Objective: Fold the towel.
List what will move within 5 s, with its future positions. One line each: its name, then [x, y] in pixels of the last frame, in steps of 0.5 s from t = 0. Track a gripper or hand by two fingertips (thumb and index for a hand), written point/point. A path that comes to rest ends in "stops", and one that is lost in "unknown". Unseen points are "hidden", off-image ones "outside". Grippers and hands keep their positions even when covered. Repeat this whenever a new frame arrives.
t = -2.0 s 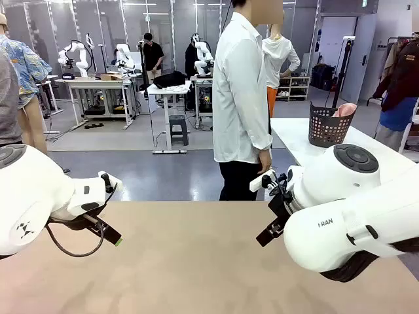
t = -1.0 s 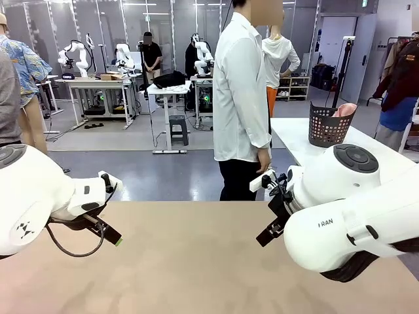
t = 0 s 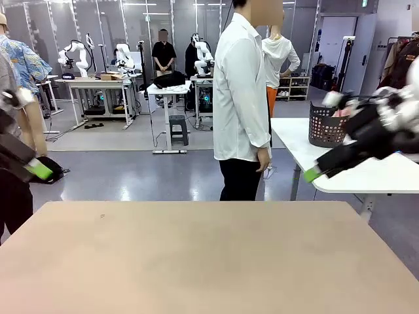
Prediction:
black perforated basket: [331, 126] [331, 126] [331, 126] [331, 126] [331, 126] [330, 126] [318, 125] [293, 129] [266, 143] [276, 166] [292, 189]
pink towel: [335, 122] [335, 122] [335, 122] [335, 122] [335, 122] [334, 121] [322, 120] [297, 126] [268, 143] [278, 170] [293, 194]
hand on the left: [268, 166]/[257, 171] [270, 166]/[259, 171] [272, 166]/[262, 171] [274, 166]/[264, 171] [301, 139]/[299, 146] [322, 115]/[328, 125] [303, 115]/[311, 127] [269, 115]/[278, 130] [238, 126]/[242, 143] [246, 145]/[242, 163] [261, 164]/[250, 181]
hand on the right: outside outside outside outside outside [310, 100]/[311, 106] [301, 105]/[305, 106] [285, 108]/[291, 110] [270, 118]/[281, 122] [286, 138]/[296, 142] [309, 159]/[319, 162]
robot's left gripper: [47, 179]/[32, 179] outside outside outside stops
robot's right gripper: [324, 178]/[304, 180] [388, 168]/[380, 155] outside outside outside stops

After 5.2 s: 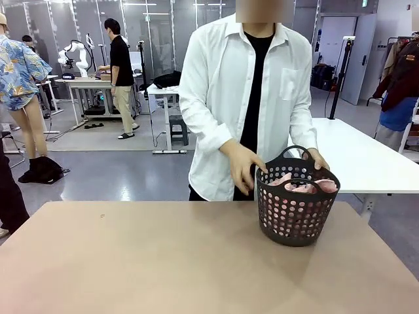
pink towel: [299, 204] [298, 207] [280, 170] [220, 155] [165, 228] [163, 232] [170, 206] [178, 175] [177, 182] [174, 190] [172, 198]
hand on the left: [267, 172]/[253, 188] [286, 181]/[300, 180] [264, 163]/[271, 169] [200, 141]/[198, 153] [165, 184]/[153, 196] [158, 187]/[148, 200] [140, 148]/[141, 158] [130, 96]/[135, 106] [129, 107]/[134, 116] [111, 123]/[113, 136] [92, 139]/[93, 155]
hand on the right: [318, 167]/[328, 171] [319, 168]/[327, 172] [320, 169]/[326, 170] [318, 166]/[327, 166] [276, 174]/[290, 179] [212, 187]/[219, 199] [221, 149]/[221, 159] [250, 105]/[244, 114] [249, 121]/[240, 130] [248, 127]/[246, 136] [247, 133]/[251, 143]

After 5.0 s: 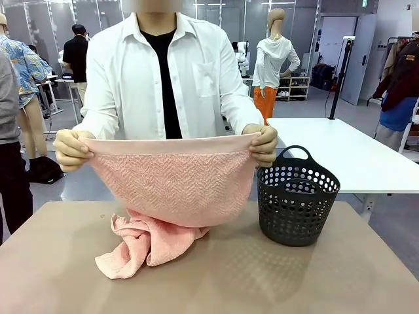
pink towel: [172, 198] [178, 193] [181, 189] [183, 185] [182, 185] [182, 184] stops
hand on the left: [92, 139]/[93, 155] [103, 130]/[101, 147] [107, 121]/[104, 136] [107, 114]/[104, 126] [105, 113]/[101, 126] [103, 113]/[98, 126] [101, 112]/[96, 126] [98, 111]/[94, 124] stops
hand on the right: [247, 133]/[251, 143] [260, 126]/[262, 137] [266, 120]/[267, 130] [270, 117]/[269, 127] [270, 115]/[270, 125] [270, 114]/[270, 124] [271, 113]/[270, 123] [272, 111]/[270, 121] [273, 109]/[271, 119] stops
robot's left gripper: outside outside outside outside outside outside/[11, 68] [55, 69]/[73, 40] [98, 86]/[113, 59] [108, 104]/[122, 79] [117, 125]/[129, 102] [118, 138]/[130, 117]
robot's right gripper: outside outside outside [385, 97]/[408, 104] [384, 95]/[408, 102] [326, 70]/[347, 92] [272, 46]/[286, 70] [263, 63]/[272, 84] [248, 87]/[254, 107] [245, 102]/[250, 121] [244, 122]/[248, 139]

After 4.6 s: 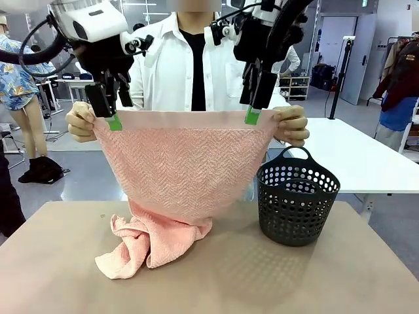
pink towel: [182, 181] [182, 181] [181, 181] [181, 181] [181, 182] [181, 183] [184, 183] [187, 183] [189, 183] [188, 179] [192, 169]
hand on the left: [96, 109]/[94, 121] [96, 109]/[94, 121] [95, 108]/[94, 120] [94, 107]/[94, 119] [93, 112]/[91, 125] [95, 155]/[90, 165] [118, 208]/[110, 219] [140, 220]/[133, 235] [146, 217]/[140, 230] [179, 158]/[177, 171] [204, 117]/[206, 130]
robot's left gripper: [118, 128]/[130, 106] [118, 140]/[130, 119] [121, 143]/[128, 128] [124, 139]/[126, 135] [124, 139]/[124, 139] stops
robot's right gripper: [245, 105]/[249, 123] [244, 126]/[248, 143] [243, 143]/[244, 147] stops

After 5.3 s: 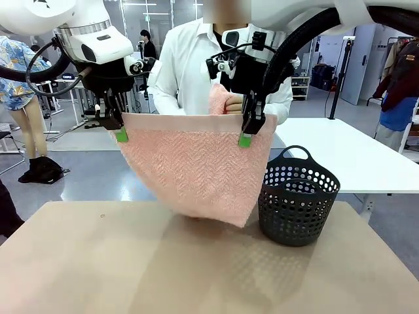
pink towel: [198, 159] [191, 165] [185, 170] [185, 173] [184, 176] [183, 179] [184, 180] [186, 182] [187, 183] [189, 180] [188, 177]
hand on the left: [205, 120]/[208, 132] [165, 114]/[162, 126] [129, 109]/[122, 122] [109, 110]/[106, 122] [101, 109]/[99, 116] [100, 110]/[98, 110] [100, 112]/[97, 111] [103, 111]/[98, 111] [105, 110]/[101, 109] [109, 106]/[99, 107] [106, 103]/[100, 104]
hand on the right: [229, 98]/[225, 107] outside outside outside outside [268, 112]/[269, 121] [271, 116]/[267, 130] [271, 117]/[265, 127] [270, 118]/[266, 128] [272, 113]/[268, 123] [271, 109]/[268, 118]
robot's left gripper: [124, 140]/[125, 139] [124, 140]/[125, 139] [124, 140]/[125, 139] [124, 140]/[125, 139] [124, 140]/[125, 139] [124, 140]/[125, 139] [124, 140]/[125, 139] [124, 141]/[125, 138] [119, 144]/[127, 127] [112, 126]/[121, 103] [106, 100]/[115, 74]
robot's right gripper: [242, 146]/[243, 146] [242, 146]/[243, 146] [242, 146]/[242, 146] [242, 146]/[242, 146] [242, 146]/[242, 146] [242, 146]/[242, 146] [242, 146]/[242, 146] [242, 145]/[243, 147] [243, 134]/[245, 148] [247, 111]/[249, 128] [253, 77]/[257, 101]

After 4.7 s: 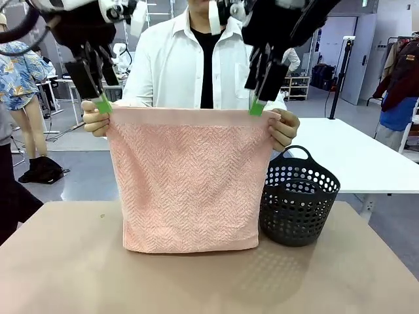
pink towel: [190, 179] [187, 175] [186, 175] [186, 172] [187, 170] [186, 171] [187, 171] [185, 171] [185, 171] [183, 162] [182, 146]
hand on the left: [110, 104]/[99, 107] [103, 103]/[100, 102] [99, 97]/[94, 96] [97, 92]/[91, 91] [97, 91]/[91, 90] [97, 92]/[91, 91] [95, 96]/[89, 96] [110, 180]/[107, 188] [121, 234]/[121, 246] [124, 222]/[126, 233] [124, 174]/[126, 185]
hand on the right: [272, 111]/[269, 121] [270, 107]/[268, 116] [272, 101]/[268, 110] [273, 95]/[269, 105] [274, 94]/[270, 102] [274, 94]/[270, 103] [275, 97]/[271, 106] outside outside outside outside
robot's left gripper: [107, 111]/[116, 86] [110, 102]/[119, 77] [120, 115]/[128, 92] [127, 128]/[131, 115] [128, 127]/[131, 116] [129, 122]/[129, 121] stops
robot's right gripper: [250, 91]/[253, 114] [250, 77]/[254, 102] [240, 94]/[243, 115] [238, 115]/[240, 126] [240, 118]/[240, 125] [240, 122]/[240, 123] stops

